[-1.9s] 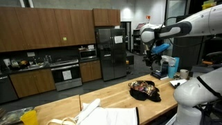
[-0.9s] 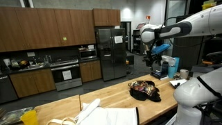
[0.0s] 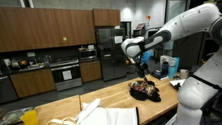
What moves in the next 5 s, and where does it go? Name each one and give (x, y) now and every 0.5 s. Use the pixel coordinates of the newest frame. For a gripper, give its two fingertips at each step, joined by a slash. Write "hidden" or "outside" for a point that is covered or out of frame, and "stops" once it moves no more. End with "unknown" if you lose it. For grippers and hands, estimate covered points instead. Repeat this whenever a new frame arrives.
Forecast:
gripper: (149, 74)/(146, 81) (142, 85)/(139, 91) (137, 88)/(133, 93) (116, 98)/(109, 100) (107, 99)/(99, 102) (107, 99)/(99, 102) (106, 96)/(97, 96) (103, 94)/(94, 93) (101, 104)/(90, 103) (99, 104)/(88, 102) (100, 106)/(90, 106)

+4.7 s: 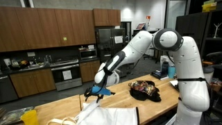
white cloth with black trim: (106, 115) (106, 115) (106, 115) (106, 115) (106, 115) (105, 116) (102, 116) (102, 113) (105, 108) (110, 106) (115, 104)
gripper: (96, 102)/(86, 101) (101, 106)/(92, 107) (101, 99)/(98, 99) (103, 95)/(100, 95) (104, 97)/(96, 98) (93, 106)/(83, 107) (82, 110)/(78, 109) (79, 96)/(78, 96) (88, 72)/(88, 72) (106, 67)/(105, 66) (112, 72)/(112, 72)

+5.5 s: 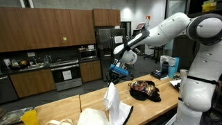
white cloth with black trim: (117, 108) (118, 111) (117, 114) stops
gripper: (109, 89)/(108, 88) (111, 100)/(109, 100) (114, 100)/(109, 100) (123, 88)/(114, 88) (136, 86)/(128, 88) (134, 88)/(127, 91) (135, 88)/(127, 91) (135, 88)/(127, 91) (135, 88)/(127, 91) (135, 87)/(129, 90) (149, 78)/(148, 82)

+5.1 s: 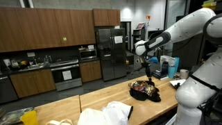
black printed T-shirt: (145, 91) (145, 91) (145, 91) (145, 91) (145, 91) (144, 91) (140, 92) (134, 93) (128, 94) stops
gripper: (151, 77)/(151, 81) (151, 77)/(152, 81) (146, 78)/(144, 83) (143, 81)/(139, 84) (147, 90)/(143, 94) (146, 93)/(144, 95) (142, 92)/(142, 92) (135, 85)/(134, 85) (125, 76)/(125, 76) stops

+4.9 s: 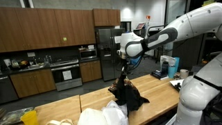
black printed T-shirt: (127, 94) (127, 95) (128, 99) (129, 105) stops
gripper: (124, 76)/(124, 76) (124, 76)/(124, 76) (125, 75)/(124, 76) (125, 74)/(124, 76) (128, 76)/(127, 80) (121, 89)/(117, 94) (117, 96)/(113, 103) (122, 99)/(120, 107) (119, 100)/(118, 102) (112, 80)/(112, 80) (114, 74)/(114, 74)

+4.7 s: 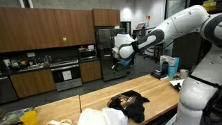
white cloth with black trim: (116, 116) (116, 116) (116, 116) (116, 116) (116, 116) (116, 116) (116, 116) (116, 116) (116, 117) (120, 117) (126, 118)
gripper: (114, 74)/(114, 74) (111, 76)/(111, 77) (105, 89)/(103, 93) (110, 91)/(111, 98) (104, 84)/(103, 91) (100, 85)/(97, 92) (101, 90)/(96, 96) (109, 95)/(105, 102) (116, 95)/(113, 104) (127, 102)/(122, 110) (138, 106)/(137, 109)

